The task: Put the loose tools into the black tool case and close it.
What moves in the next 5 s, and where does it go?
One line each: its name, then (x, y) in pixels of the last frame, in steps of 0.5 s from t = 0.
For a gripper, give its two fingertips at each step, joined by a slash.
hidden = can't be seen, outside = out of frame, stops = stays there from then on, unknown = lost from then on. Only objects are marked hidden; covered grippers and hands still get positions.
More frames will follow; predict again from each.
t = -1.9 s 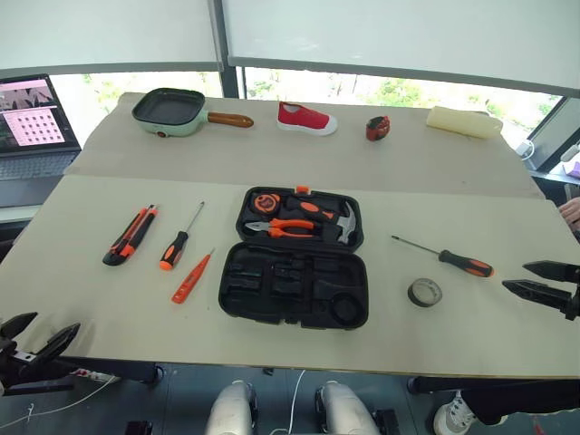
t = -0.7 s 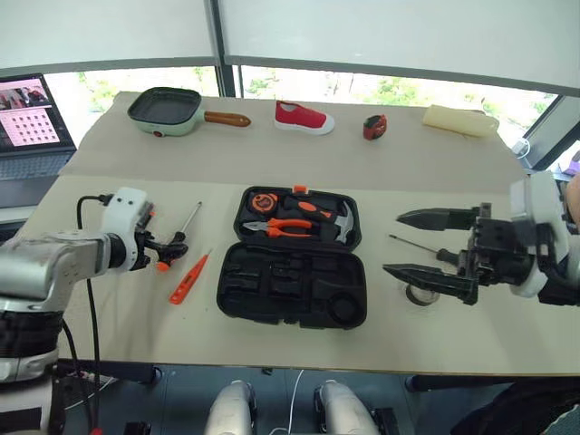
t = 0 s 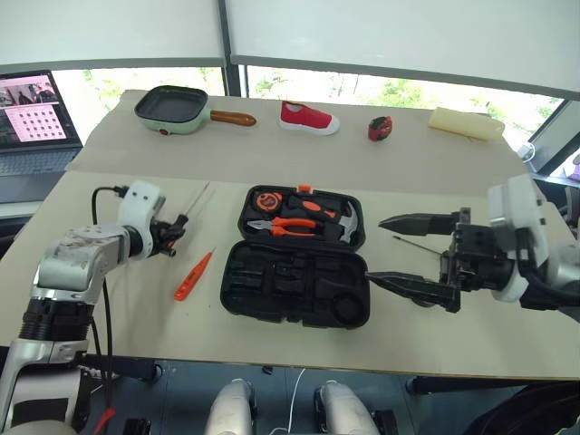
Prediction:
short black and orange screwdriver: (181, 220) (270, 232) (281, 250) stops
long black and orange screwdriver: (455, 259) (455, 259) (455, 259) (455, 259) (455, 259) (455, 259) (455, 259) (455, 259) (438, 259) (394, 258) (351, 257)
orange voltage tester pen: (192, 277) (198, 273) (198, 273) (198, 273) (198, 273) (204, 270) (199, 272) stops
left gripper: (178, 226)/(186, 231) (266, 228)/(269, 238) (284, 246)/(282, 253) (286, 246)/(284, 253) (289, 246)/(287, 253) (298, 250)/(296, 256) (291, 214)/(284, 233) (288, 230)/(278, 269) (284, 244)/(274, 291) (272, 248)/(262, 294) (260, 252)/(251, 298)
right gripper: (379, 224)/(365, 275) (396, 232)/(376, 271) (395, 238)/(374, 276) (395, 239)/(373, 278) (394, 240)/(372, 279) (395, 242)/(372, 281) (450, 275)/(419, 303) (495, 265)/(462, 288) (478, 252)/(452, 275) (428, 252)/(412, 272) (377, 253)/(372, 268)

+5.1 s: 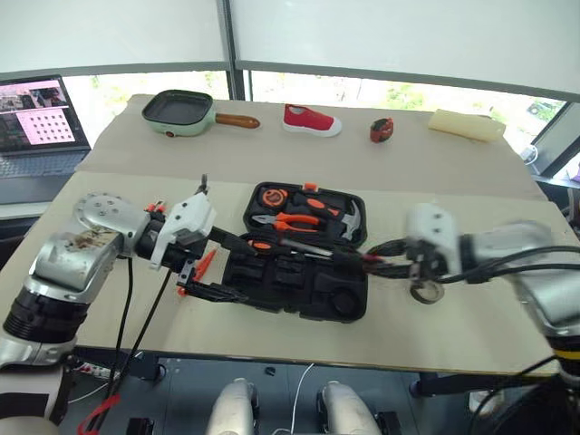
long black and orange screwdriver: (343, 256) (324, 269) stops
orange voltage tester pen: (198, 273) (198, 273) (198, 273) (198, 273) (198, 273) (198, 273) (198, 273) (198, 273) (193, 275) (193, 268) (212, 255)
left gripper: (257, 253)/(248, 299) (256, 245)/(249, 289) (258, 243)/(253, 288) (259, 241)/(256, 286) (261, 238)/(256, 283) (258, 234)/(258, 279) (253, 228)/(261, 272) (108, 296)/(140, 318) (164, 262)/(192, 281) (184, 266)/(197, 277) (202, 254)/(207, 262)
right gripper: (367, 253)/(364, 267) (344, 264)/(341, 276) (342, 256)/(337, 272) (328, 238)/(319, 264) (317, 256)/(317, 265) (305, 251)/(305, 259) (292, 234)/(292, 245) (340, 245)/(338, 297) (334, 253)/(330, 304) (326, 252)/(315, 306) (332, 255)/(320, 309)

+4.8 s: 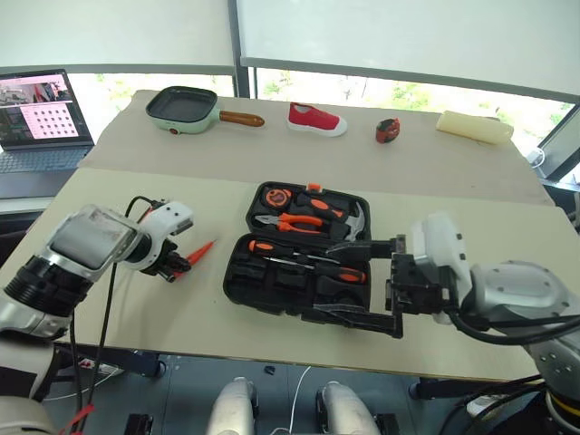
orange voltage tester pen: (192, 259) (241, 248) (271, 252) (272, 268) stops
left gripper: (184, 260)/(191, 267) (230, 245)/(231, 255) (258, 245)/(255, 256) (262, 258)/(257, 269) (265, 255)/(256, 265) (261, 248)/(254, 258) (269, 253)/(267, 260) (275, 258)/(272, 262) (271, 257)/(267, 262) (268, 257)/(263, 261) (264, 258)/(260, 264)
right gripper: (325, 251)/(313, 306) (342, 261)/(330, 314) (353, 268)/(339, 317) (353, 267)/(336, 315) (352, 261)/(334, 309) (353, 260)/(336, 307) (356, 261)/(339, 305) (357, 261)/(339, 304) (356, 261)/(338, 304) stops

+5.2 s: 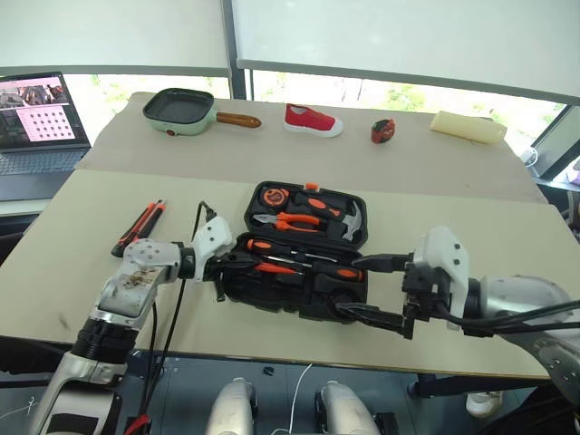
orange and black utility knife: (140, 228) (140, 228) (140, 228) (140, 228) (140, 228) (132, 232) (142, 227) (138, 228) (159, 230) (222, 263) (276, 287)
left gripper: (262, 259)/(258, 265) (259, 257)/(256, 262) (256, 263)/(253, 268) (259, 256)/(256, 262) (261, 258)/(257, 264) (128, 267)/(158, 284) (83, 267)/(123, 280) (120, 231)/(146, 242) (149, 234)/(161, 243) (205, 257)/(207, 273) (252, 274)/(247, 295)
right gripper: (352, 263)/(334, 305) (349, 263)/(333, 304) (349, 264)/(333, 306) (345, 264)/(330, 306) (344, 265)/(330, 308) (323, 235)/(314, 281) (313, 237)/(307, 284) (317, 245)/(308, 293) (325, 250)/(313, 297) (344, 259)/(327, 303) (359, 266)/(338, 308)

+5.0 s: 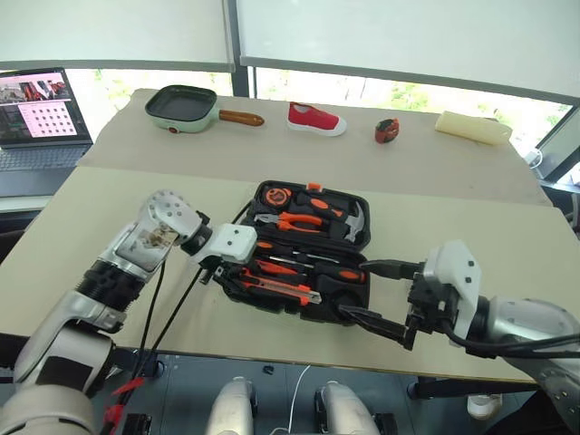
roll of tape: hidden hidden hidden hidden (432, 295) (430, 293) (428, 291) (428, 291) (365, 286) (350, 297) (348, 303)
left gripper: (252, 274)/(247, 295) (265, 256)/(256, 302) (264, 259)/(256, 288) (265, 264)/(260, 283) (266, 269)/(264, 278) (276, 254)/(269, 283) (279, 249)/(273, 296) (279, 249)/(273, 296) (275, 254)/(270, 302) (275, 256)/(271, 304) (272, 248)/(266, 295)
right gripper: (359, 266)/(338, 308) (359, 264)/(336, 304) (365, 265)/(342, 304) (373, 267)/(350, 305) (381, 270)/(357, 306) (421, 282)/(394, 311) (435, 285)/(407, 312) (420, 290)/(410, 295) (359, 292)/(352, 304) (343, 299)/(332, 313) (346, 284)/(343, 325)

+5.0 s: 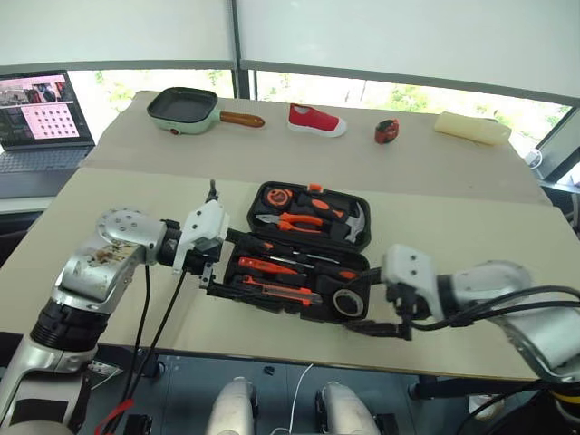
short black and orange screwdriver: (283, 250) (283, 250) (283, 250) (286, 260) (289, 275) (288, 276) (288, 276) (288, 276) (291, 270) (292, 269) (290, 274)
long black and orange screwdriver: (324, 268) (324, 268) (324, 268) (330, 275) (338, 287) (337, 289) (337, 289) (337, 289) (340, 283) (341, 284) (339, 292)
orange voltage tester pen: (269, 266) (269, 266) (269, 266) (273, 278) (278, 297) (277, 299) (277, 299) (277, 299) (280, 292) (281, 291) (277, 295)
orange and black utility knife: (275, 292) (275, 292) (275, 292) (283, 303) (294, 322) (293, 324) (293, 324) (293, 324) (295, 318) (295, 317) (291, 323)
roll of tape: (348, 303) (348, 303) (348, 303) (358, 308) (372, 318) (370, 321) (370, 321) (370, 321) (372, 315) (371, 317) (368, 326)
black tool case: (297, 253) (297, 253) (297, 253) (303, 260) (312, 273) (311, 274) (311, 274) (311, 273) (314, 262) (316, 256) (314, 261)
left gripper: (272, 248)/(266, 295) (250, 247)/(247, 273) (237, 256)/(235, 261) (233, 269)/(232, 274) (235, 286)/(234, 291) (232, 275)/(231, 280) (238, 260)/(237, 265) (244, 245)/(243, 251) (249, 230)/(248, 236) stops
right gripper: (346, 284)/(343, 325) (373, 291)/(370, 307) (378, 287)/(377, 292) (379, 274)/(379, 279) (388, 281)/(388, 286) (392, 280)/(391, 285) (382, 262)/(381, 267) (371, 245)/(371, 250) (374, 231)/(374, 237) (382, 233)/(382, 239) (385, 241)/(384, 247)

